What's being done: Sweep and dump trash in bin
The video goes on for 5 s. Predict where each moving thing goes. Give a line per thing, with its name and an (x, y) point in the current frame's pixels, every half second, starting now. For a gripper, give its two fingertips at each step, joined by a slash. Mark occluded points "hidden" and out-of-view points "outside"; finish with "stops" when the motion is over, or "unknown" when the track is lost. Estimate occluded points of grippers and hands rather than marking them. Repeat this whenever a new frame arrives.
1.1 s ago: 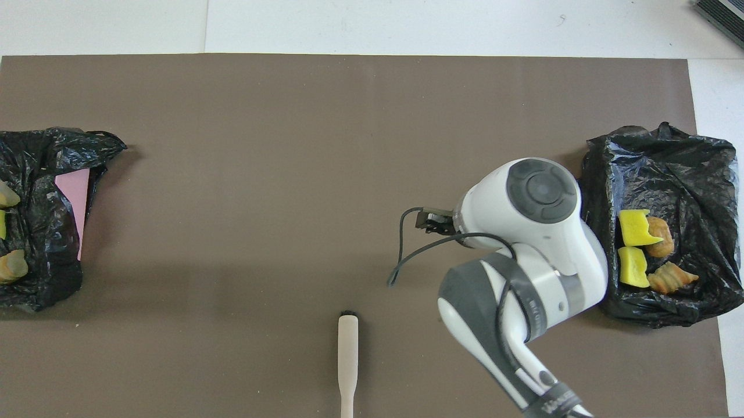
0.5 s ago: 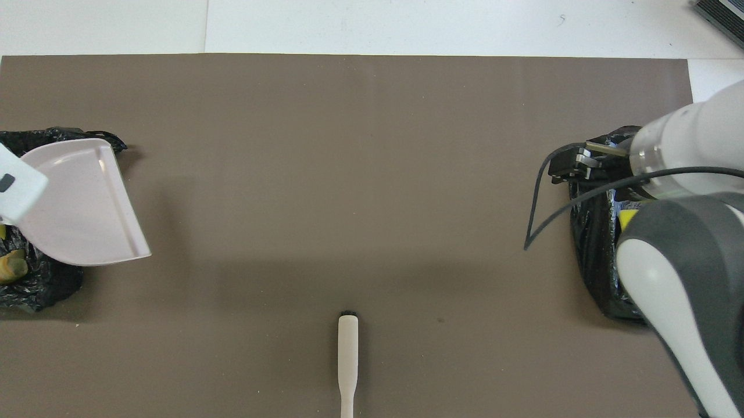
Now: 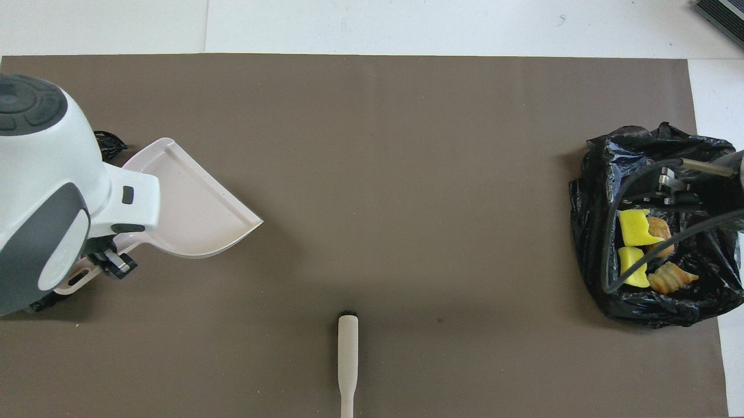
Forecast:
beige dustpan: (177, 211) (255, 209) (306, 207) (349, 203) (362, 203) stops
robot's left gripper: (108, 267)/(93, 254) (220, 276)/(203, 268) (326, 272)/(310, 269) (359, 257)/(344, 256) (365, 240)/(324, 239) (312, 188)/(267, 195) (248, 153)/(200, 159) (180, 146)/(129, 146) (109, 164)/(51, 163) (55, 215)/outside (55, 221)/outside
robot's right gripper: (693, 220)/(625, 202) (719, 216)/(650, 203) (723, 214)/(653, 201) stops

